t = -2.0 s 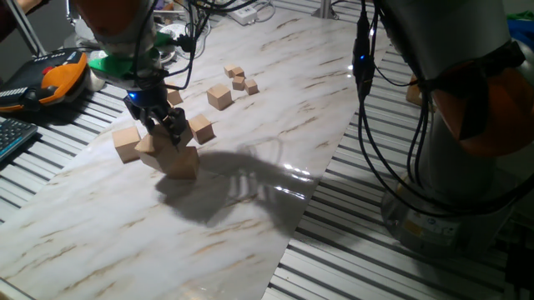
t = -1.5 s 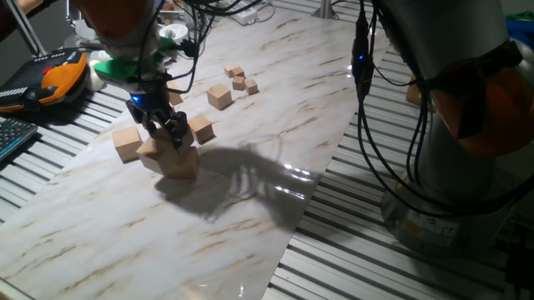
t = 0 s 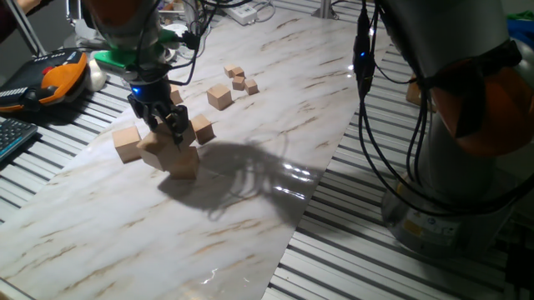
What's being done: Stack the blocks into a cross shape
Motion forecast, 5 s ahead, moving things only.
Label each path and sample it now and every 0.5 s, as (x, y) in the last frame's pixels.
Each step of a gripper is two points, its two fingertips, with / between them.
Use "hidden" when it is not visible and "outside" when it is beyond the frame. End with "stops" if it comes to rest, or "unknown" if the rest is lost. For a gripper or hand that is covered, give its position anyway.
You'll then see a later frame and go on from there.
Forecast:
wooden cube: (178, 136) (178, 136) (179, 136) (183, 137) (187, 137) stops
gripper: (157, 132)/(177, 139) (158, 131)/(176, 139) (158, 131)/(177, 139) (166, 131)/(184, 140) (168, 133)/(186, 142) (170, 131)/(186, 141) (170, 131)/(186, 142) (171, 133)/(187, 144) stops

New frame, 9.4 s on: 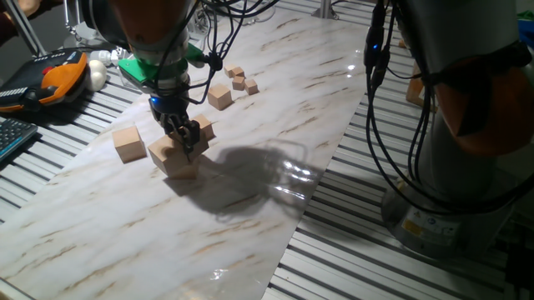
wooden cube: (191, 141) (192, 142) (194, 142) (195, 142) (206, 146) (224, 154) stops
gripper: (173, 137)/(188, 149) (173, 137)/(188, 149) (174, 138)/(190, 151) (171, 135)/(189, 150) (169, 132)/(191, 150) (169, 132)/(191, 150) (169, 128)/(192, 145) (172, 124)/(196, 139) (179, 125)/(206, 139) (182, 127)/(213, 138) (187, 127)/(221, 133)

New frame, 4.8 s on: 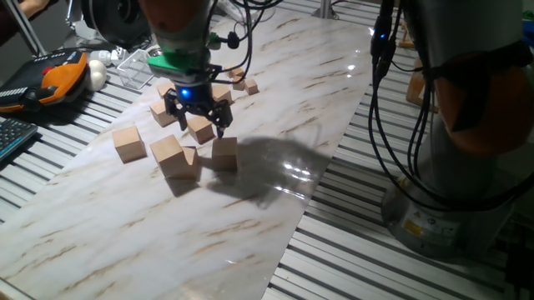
gripper: (184, 127)/(217, 135) (189, 129)/(224, 133) (194, 132)/(229, 133) (199, 133)/(234, 134) (198, 134)/(233, 135) (200, 135)/(231, 136) (200, 136)/(231, 135) (206, 137)/(242, 137) (209, 140)/(244, 141) stops

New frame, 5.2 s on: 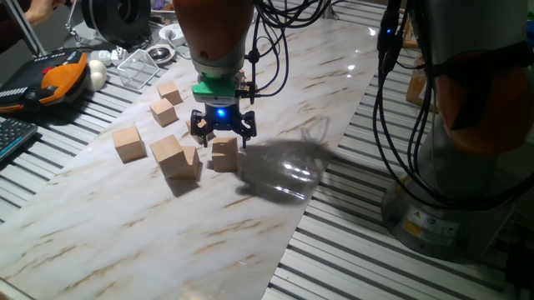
wooden cube: (224, 154) (224, 154) (224, 154) (224, 154) (224, 154) (224, 154) (224, 154) (223, 153) (222, 153) (220, 152) (215, 143)
gripper: (207, 143)/(242, 144) (207, 143)/(242, 144) (209, 144)/(239, 145) (210, 145)/(238, 146) (210, 145)/(238, 146) (213, 146)/(235, 146) (213, 146)/(235, 146) (213, 146)/(235, 146) (213, 146)/(235, 146) (208, 142)/(231, 142) (204, 135)/(227, 135)

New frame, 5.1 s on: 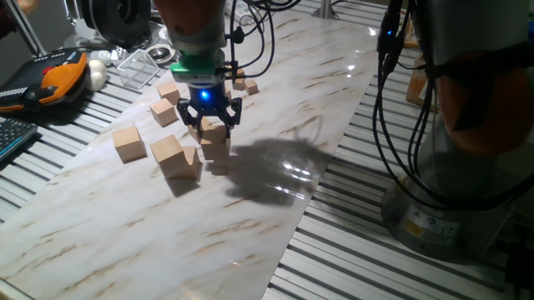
wooden cube: (214, 142) (214, 142) (214, 142) (210, 135) (206, 127) (204, 128) (203, 128) (201, 129) (200, 130) (197, 132) (195, 134)
gripper: (203, 134)/(226, 134) (202, 133)/(225, 134) (202, 133)/(225, 134) (201, 130)/(224, 131) (195, 117)/(219, 119) (191, 114)/(213, 119) (192, 113)/(213, 121) (193, 112)/(210, 123) (193, 114)/(208, 126) (193, 115)/(203, 130) (190, 119)/(201, 134)

